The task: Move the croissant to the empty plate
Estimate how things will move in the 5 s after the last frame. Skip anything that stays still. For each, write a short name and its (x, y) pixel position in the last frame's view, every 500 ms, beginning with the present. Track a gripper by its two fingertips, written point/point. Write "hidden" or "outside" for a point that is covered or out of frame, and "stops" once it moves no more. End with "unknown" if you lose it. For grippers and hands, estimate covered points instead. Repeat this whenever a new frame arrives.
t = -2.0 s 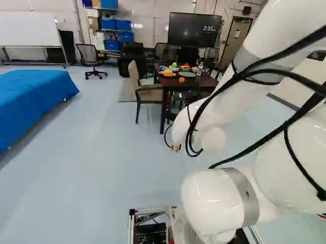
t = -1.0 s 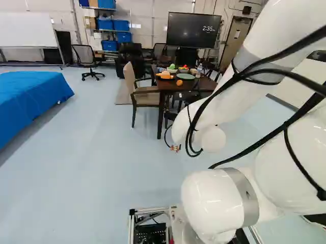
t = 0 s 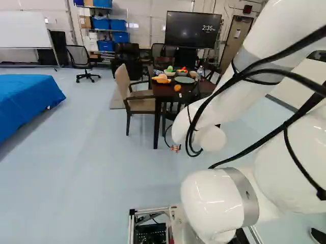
golden croissant: (177, 88) hidden hidden hidden (180, 101) (179, 104) (179, 106) hidden hidden hidden hidden
robot's right gripper: (169, 112)/(190, 112) (169, 112)/(190, 112) (169, 112)/(190, 112) (169, 112)/(190, 112) (169, 112)/(190, 112) (169, 112)/(190, 112) (169, 112)/(190, 112) (169, 112)/(190, 112) (169, 112)/(190, 112) (169, 111)/(190, 110) (171, 104)/(191, 104)

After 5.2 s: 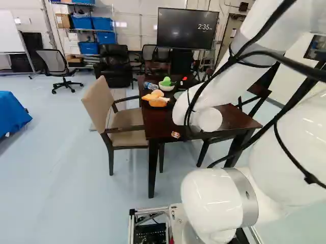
robot's right gripper: (171, 104)/(191, 104) (170, 104)/(189, 104) (170, 105)/(189, 107) (169, 106)/(188, 110) (169, 106)/(187, 112) (173, 107)/(191, 115) (176, 106)/(194, 114) (176, 109)/(193, 117) stops

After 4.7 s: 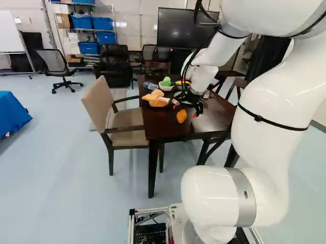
golden croissant: (181, 116) (181, 116) (181, 116) (181, 116) (181, 116) (182, 115) (183, 111) (186, 104) (189, 96) (190, 91) (191, 88)
robot's right gripper: (176, 109)/(193, 118) (177, 110)/(191, 117) (179, 112)/(189, 117) (180, 113)/(188, 117) (180, 113)/(187, 117) (180, 112)/(187, 116) (181, 107)/(188, 111) (184, 100)/(191, 104) (187, 92)/(195, 96) (190, 87)/(197, 91) (189, 85)/(196, 88)

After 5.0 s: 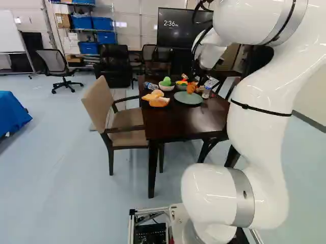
golden croissant: (191, 88) (190, 90) (189, 93) (188, 95) (189, 99) stops
robot's right gripper: (189, 85)/(196, 88) (188, 86)/(194, 90) (187, 90)/(193, 93) (187, 94)/(193, 97) (184, 91)/(197, 98) (184, 88)/(198, 96) (185, 84)/(200, 92) (185, 85)/(201, 94) (185, 88)/(201, 97) (182, 90)/(199, 99) (175, 91)/(193, 100)

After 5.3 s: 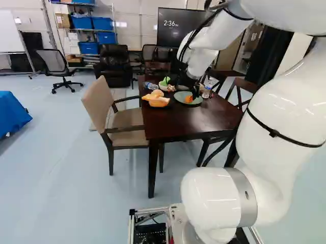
robot's right gripper: (171, 92)/(189, 101) (165, 94)/(184, 103) (164, 95)/(183, 103) (165, 97)/(185, 104) (167, 99)/(187, 106) (169, 103)/(190, 107) (170, 106)/(191, 109) (170, 109)/(191, 110) (169, 111)/(191, 111) stops

